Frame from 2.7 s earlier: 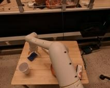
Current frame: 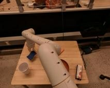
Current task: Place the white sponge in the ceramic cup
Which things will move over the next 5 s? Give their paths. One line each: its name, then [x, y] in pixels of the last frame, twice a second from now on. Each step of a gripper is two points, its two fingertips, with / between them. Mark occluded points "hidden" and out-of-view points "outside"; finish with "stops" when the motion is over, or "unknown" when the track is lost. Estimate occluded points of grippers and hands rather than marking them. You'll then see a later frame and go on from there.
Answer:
blue and white sponge: [32, 55] [31, 56] [31, 56] [31, 56] [31, 56] [30, 57] [29, 59] [30, 57] [29, 55] [28, 56] [26, 57]
white cup: [24, 68] [24, 68] [24, 68] [24, 68] [24, 68] [24, 69] [23, 70] stops
robot's right gripper: [31, 52]/[30, 52] [31, 52]/[31, 52] [32, 51]/[31, 51] [33, 52]/[29, 51] [31, 52]/[30, 52] [29, 53]/[29, 53] [27, 55]/[26, 55] [30, 53]/[29, 53] [29, 49]/[28, 49] [26, 48]/[25, 47] [26, 52]/[25, 52]

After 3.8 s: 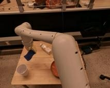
blue and white sponge: [30, 55] [28, 56] [27, 56] [25, 58] [22, 60] [21, 62] [21, 62] [21, 63] [21, 64] [21, 64] [21, 65]
robot's right gripper: [30, 51]/[29, 51] [28, 47]/[27, 47] [26, 51]/[25, 51] [23, 53]/[22, 53] [21, 56]/[20, 56] [20, 57]/[19, 57] [20, 58]/[19, 58] [20, 59]/[19, 59] [19, 60]/[18, 60] [19, 60]/[18, 60] [21, 61]/[17, 61]

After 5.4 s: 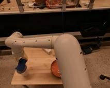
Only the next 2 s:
blue and white sponge: [21, 65] [20, 66] [18, 66] [19, 66] [20, 66]

